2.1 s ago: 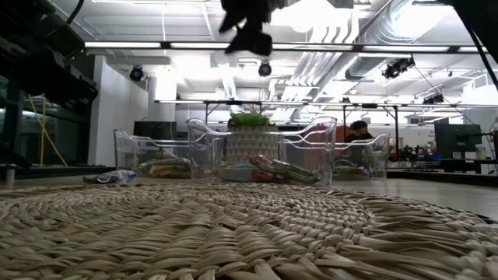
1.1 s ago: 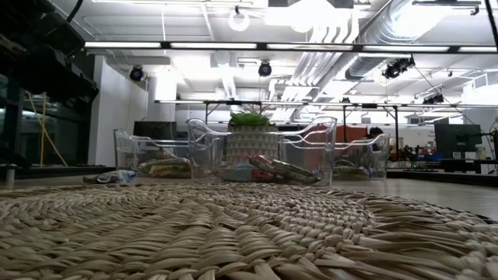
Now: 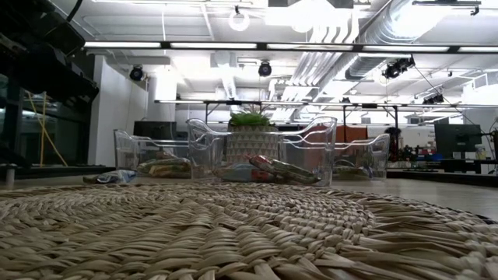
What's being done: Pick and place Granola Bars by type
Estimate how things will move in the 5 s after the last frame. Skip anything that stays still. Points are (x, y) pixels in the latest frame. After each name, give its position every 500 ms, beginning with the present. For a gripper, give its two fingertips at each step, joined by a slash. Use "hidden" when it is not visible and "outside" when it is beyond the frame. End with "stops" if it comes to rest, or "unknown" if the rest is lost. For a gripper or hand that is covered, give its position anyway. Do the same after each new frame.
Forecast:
robot's left gripper: (92, 92)/(92, 92) (92, 92)/(92, 92) (92, 92)/(92, 92) (112, 79)/(112, 79) (113, 79)/(113, 79) (113, 79)/(113, 79) (115, 81)/(115, 81) (132, 59)/(132, 59) (131, 69)/(131, 69) (122, 88)/(122, 88) (99, 138)/(119, 129)
robot's right gripper: outside outside outside (397, 11)/(397, 11) (393, 22)/(393, 22) (392, 51)/(392, 51) (398, 62)/(398, 62) stops

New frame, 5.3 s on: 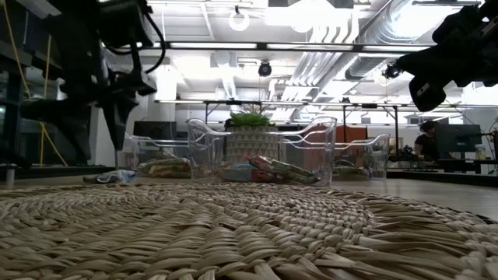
blue and white granola bar: (110, 177) (110, 177) (109, 177) (108, 177) (106, 177) (108, 177) (120, 176) (126, 176) (131, 174) (131, 172) (136, 155)
robot's left gripper: (88, 157)/(118, 148) (99, 171)/(129, 165) (105, 172)/(134, 167) (98, 187)/(128, 183) (100, 187)/(121, 185) (102, 185)/(119, 183) (129, 173)/(144, 168) (130, 173)/(144, 169) (132, 187)/(146, 183) (133, 188)/(143, 185) (146, 169)/(152, 167)

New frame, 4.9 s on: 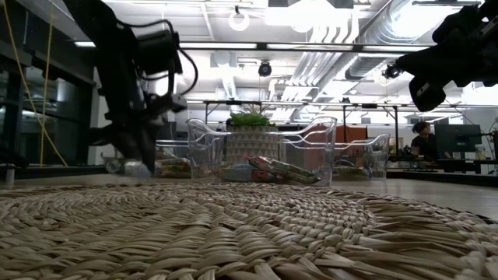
blue and white granola bar: (131, 167) (172, 94) (221, 25) (253, 13) (284, 35) (315, 58) (319, 79) (317, 91) (320, 112) (321, 122) (322, 132)
clear plastic bin with granola bars: (261, 153) (267, 154) (275, 154) stops
robot's left gripper: (140, 179)/(146, 177) (191, 105)/(195, 100) (224, 35)/(225, 29) outside (303, 2)/outside (325, 42)/(327, 40) (323, 78)/(324, 78) (322, 81)/(323, 81) (326, 107)/(328, 108) (328, 121)/(329, 122) (329, 129)/(330, 130)

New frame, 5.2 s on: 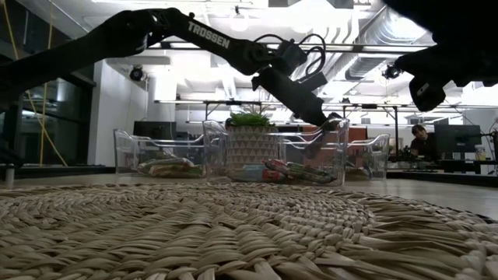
blue and white granola bar: (323, 136) (323, 136) (323, 137) (327, 166) stops
robot's left gripper: (328, 129)/(330, 130) (328, 129)/(329, 130) (328, 130)/(329, 130) (324, 130)/(328, 132) (324, 129)/(328, 131) (325, 80)/(330, 77) (311, 11)/(314, 2) outside outside outside outside

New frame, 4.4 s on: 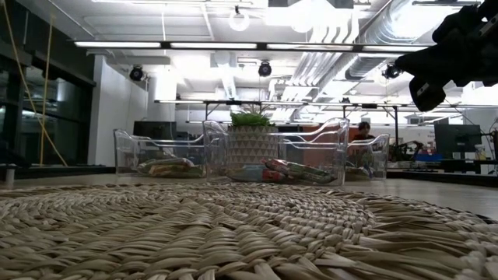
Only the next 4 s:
robot's left gripper: outside outside outside (131, 9)/outside (124, 19)/(116, 1) (126, 49)/(121, 39) (121, 65)/(118, 60) (124, 70)/(124, 70) (124, 70)/(124, 70)

